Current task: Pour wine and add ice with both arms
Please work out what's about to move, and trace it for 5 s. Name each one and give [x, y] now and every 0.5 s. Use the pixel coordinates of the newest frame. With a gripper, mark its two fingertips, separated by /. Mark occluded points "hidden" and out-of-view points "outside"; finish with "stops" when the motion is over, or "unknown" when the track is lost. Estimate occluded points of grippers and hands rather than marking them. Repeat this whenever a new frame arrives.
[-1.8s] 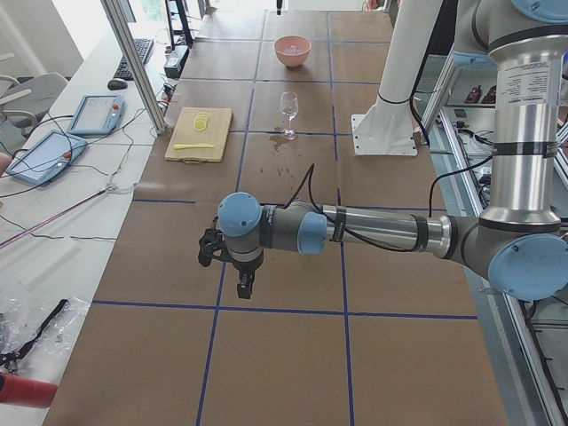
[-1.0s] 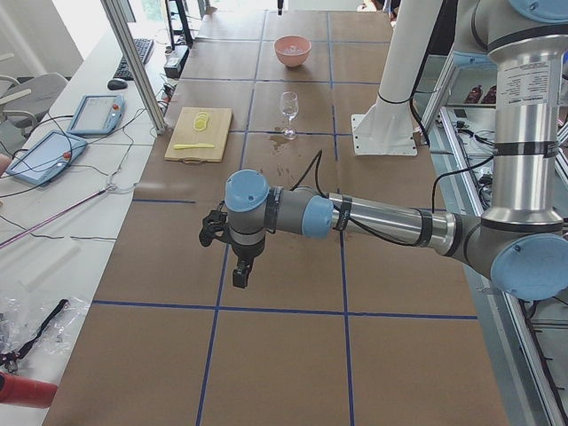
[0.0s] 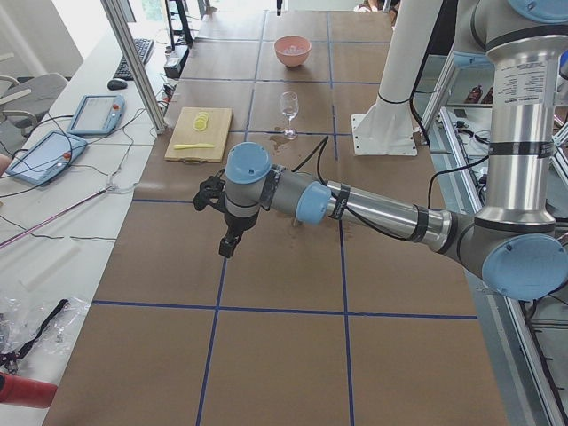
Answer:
robot's left gripper: [229, 253]/[245, 227] [231, 235]/[247, 210] [269, 233]/[281, 209] [293, 223]/[304, 201] [301, 219]/[310, 197] [303, 216]/[311, 196] [301, 220]/[306, 201] [293, 222]/[298, 202] [291, 223]/[295, 204] [289, 220]/[291, 208] [288, 216]/[289, 211]

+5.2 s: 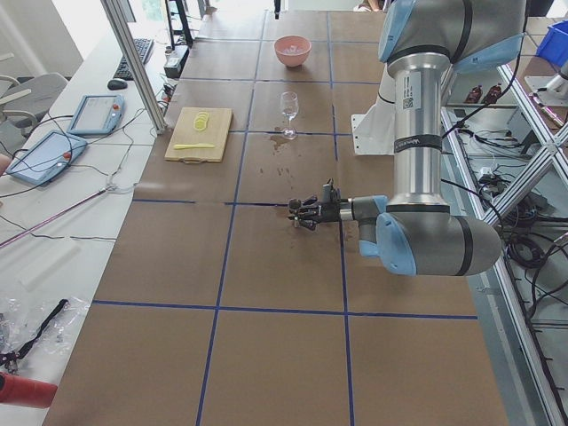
steel jigger: [295, 213] [295, 200] [293, 180] [290, 156] [288, 131] [287, 118] [288, 110] [288, 99] [286, 100] stops
robot's left gripper: [288, 217]/[289, 212] [289, 208]/[290, 203] [290, 182]/[291, 178] [289, 147]/[290, 143] [282, 130]/[284, 127] [277, 119]/[280, 118] [282, 112]/[285, 112] [281, 104]/[284, 105] [280, 105]/[284, 107] [278, 106]/[282, 109] [276, 103]/[279, 107]

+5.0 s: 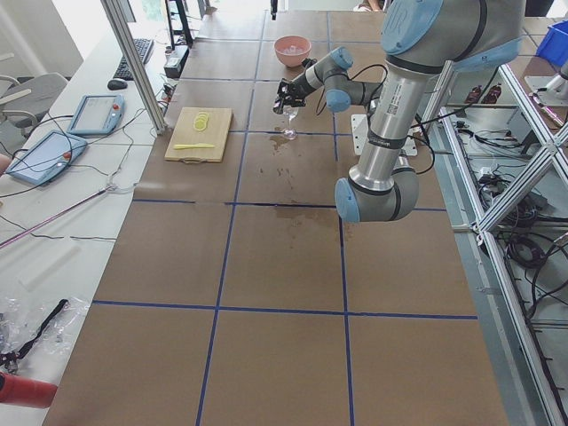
steel jigger: [282, 100] [283, 100] [281, 102] [279, 105] [281, 139] [277, 176] [270, 208] [274, 211] [279, 213] [283, 215] [288, 216]
robot's left gripper: [276, 103]/[279, 106] [277, 102]/[281, 106] [276, 101]/[280, 104] [271, 105]/[275, 107] [274, 138]/[277, 138] [273, 185]/[277, 182] [264, 213]/[266, 209] [270, 217]/[271, 212] [274, 218]/[275, 213] [276, 220]/[277, 215] [278, 221]/[281, 214]

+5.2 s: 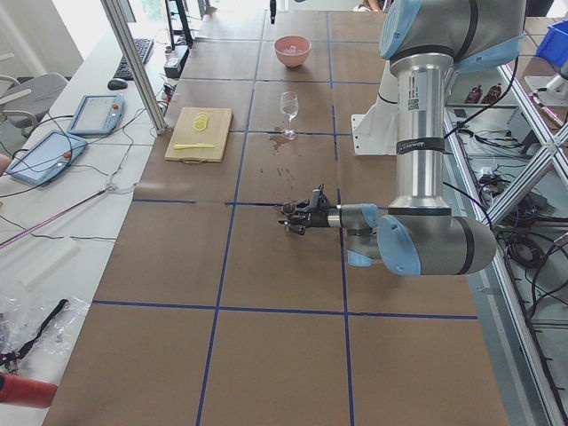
robot's left gripper: [279, 221]/[281, 213] [281, 227]/[287, 210] [290, 235]/[298, 216] [304, 245]/[314, 226] [301, 262]/[316, 244] [280, 280]/[298, 264] [269, 285]/[288, 269] [268, 284]/[286, 268] [268, 285]/[285, 268] [265, 288]/[283, 271] [250, 288]/[267, 268]
robot's right gripper: [274, 26]/[273, 21] [274, 26]/[273, 21] [274, 26]/[273, 21] [274, 27]/[273, 21] [275, 34]/[276, 28] [284, 44]/[285, 39] [289, 51]/[292, 45] [292, 53]/[293, 49] [295, 53]/[296, 51] [287, 42]/[288, 41] [274, 40]/[275, 39]

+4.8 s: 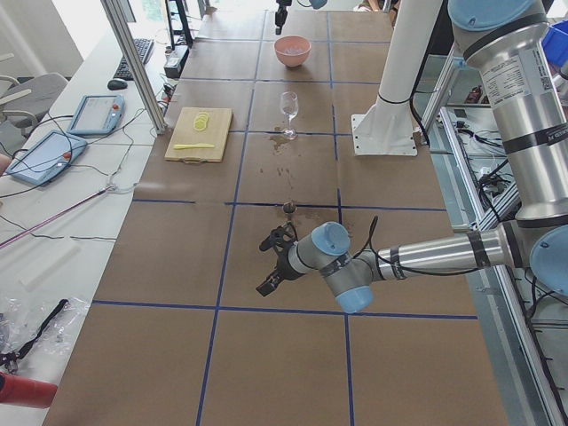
robot's left gripper: [259, 290]/[276, 271] [242, 283]/[257, 261] [243, 275]/[257, 251] [244, 274]/[257, 250] [244, 275]/[257, 250] [244, 275]/[257, 250] [243, 274]/[257, 250] [238, 277]/[252, 253] [233, 279]/[247, 254] [220, 284]/[235, 258] [220, 279]/[234, 252]
robot's right gripper: [279, 37]/[280, 37] [273, 49]/[274, 49] [277, 73]/[279, 73] [289, 89]/[291, 89] [292, 91]/[293, 91] [291, 92]/[293, 92] [286, 87]/[293, 85] [273, 62]/[281, 60] [273, 44]/[279, 39] [274, 29]/[276, 22] [276, 22]/[275, 15]

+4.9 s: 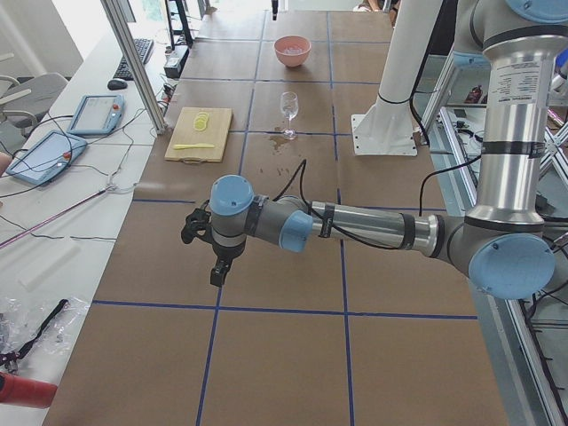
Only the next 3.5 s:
robot's left gripper: [221, 282]/[234, 254] [218, 276]/[235, 249] [225, 281]/[242, 254] [228, 287]/[244, 260] [240, 304]/[254, 275] [252, 307]/[263, 277] [256, 303]/[265, 273] [254, 300]/[264, 270]

